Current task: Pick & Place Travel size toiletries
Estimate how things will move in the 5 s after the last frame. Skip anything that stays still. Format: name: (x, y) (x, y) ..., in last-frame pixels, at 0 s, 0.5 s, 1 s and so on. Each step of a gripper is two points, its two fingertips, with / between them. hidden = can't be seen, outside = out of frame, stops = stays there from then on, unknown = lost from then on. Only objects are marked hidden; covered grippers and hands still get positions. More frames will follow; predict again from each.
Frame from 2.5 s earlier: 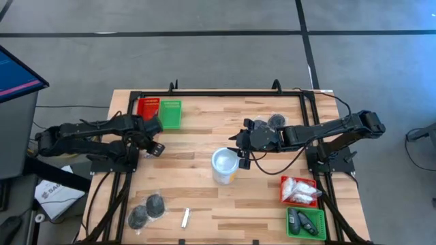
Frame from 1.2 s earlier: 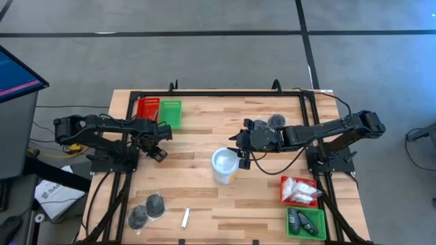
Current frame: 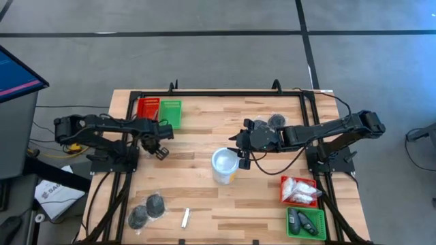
packaged silver nail clipper: (149, 152) hidden hidden hidden (150, 117) (151, 117) (150, 116) (149, 114) stops
robot's left gripper: (153, 150)/(153, 150) (158, 149)/(158, 149) (155, 129)/(155, 129) (151, 115)/(151, 115) (149, 111)/(149, 111) (150, 110)/(150, 110) (149, 109)/(152, 109) (159, 114)/(163, 115) (173, 137)/(176, 139) (175, 163)/(178, 167) (177, 189)/(180, 192)

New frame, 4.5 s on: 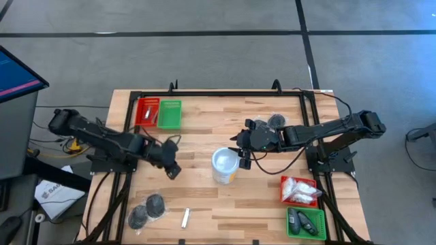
robot's left gripper: (175, 163)/(178, 167) (177, 189)/(180, 192) (187, 202)/(190, 205) (198, 221)/(199, 222) (190, 219)/(193, 222) (180, 215)/(186, 218) (182, 216)/(188, 219) (182, 218)/(188, 221) (182, 218)/(184, 219) (184, 206)/(185, 207) (175, 173)/(176, 174)
robot's right gripper: (229, 148)/(230, 141) (229, 148)/(230, 141) (230, 148)/(231, 141) (236, 147)/(237, 139) (239, 156)/(239, 148) (241, 157)/(241, 149) (242, 153)/(244, 145) stops

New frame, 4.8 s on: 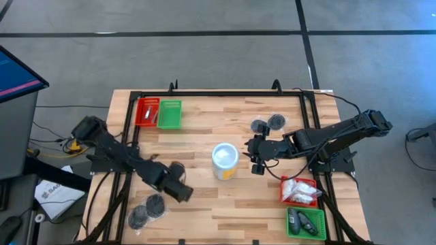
robot's left gripper: (178, 188)/(180, 189) (170, 156)/(171, 157) (160, 139)/(162, 140) (152, 123)/(153, 123) (148, 118)/(150, 118) (146, 114)/(148, 114) (145, 112)/(148, 112) (146, 111)/(149, 111) (156, 114)/(159, 115) (169, 139)/(170, 140) (168, 163)/(169, 164)

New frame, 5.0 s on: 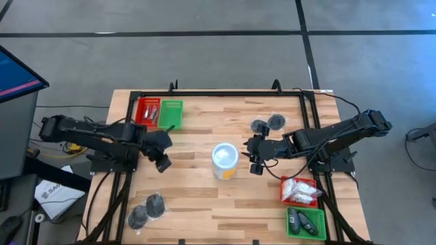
plastic-wrapped black disc: (155, 206) (155, 206) (155, 206) (156, 206) (156, 209) (155, 209) (159, 212) (167, 212) (179, 203) (185, 179) (184, 152)
robot's left gripper: (168, 163)/(169, 164) (152, 183)/(154, 184) (148, 190)/(151, 193) (146, 192)/(150, 195) (147, 196)/(150, 200) (146, 200)/(146, 200) (149, 202)/(149, 202) (157, 203)/(157, 203) (172, 196)/(172, 196) (179, 176)/(179, 176) (182, 144)/(182, 144)

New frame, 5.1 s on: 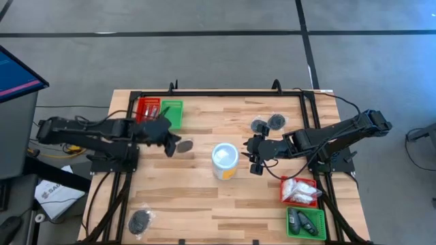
plastic-wrapped black disc: (184, 146) (179, 143) (178, 142) (178, 142) (178, 142) (179, 143) (180, 144) (182, 142) (184, 134) (184, 124) (172, 110)
robot's left gripper: (181, 138)/(181, 138) (182, 136)/(182, 136) (175, 147)/(177, 149) (172, 141)/(178, 143) (166, 142)/(173, 142) (171, 137)/(178, 138) (173, 139)/(173, 139) (179, 143)/(179, 143) (185, 134)/(185, 134) (178, 119)/(178, 119) (166, 106)/(166, 106)

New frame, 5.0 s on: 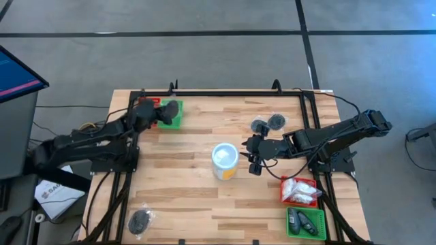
robot's left gripper: (166, 106)/(166, 106) (164, 106)/(164, 106) (165, 107)/(165, 107) (165, 107)/(166, 107) (165, 104)/(171, 105) (171, 105)/(176, 107) (174, 103)/(179, 104) (183, 113)/(186, 115) (188, 148)/(189, 152) (182, 176)/(182, 180) (171, 193)/(172, 197)

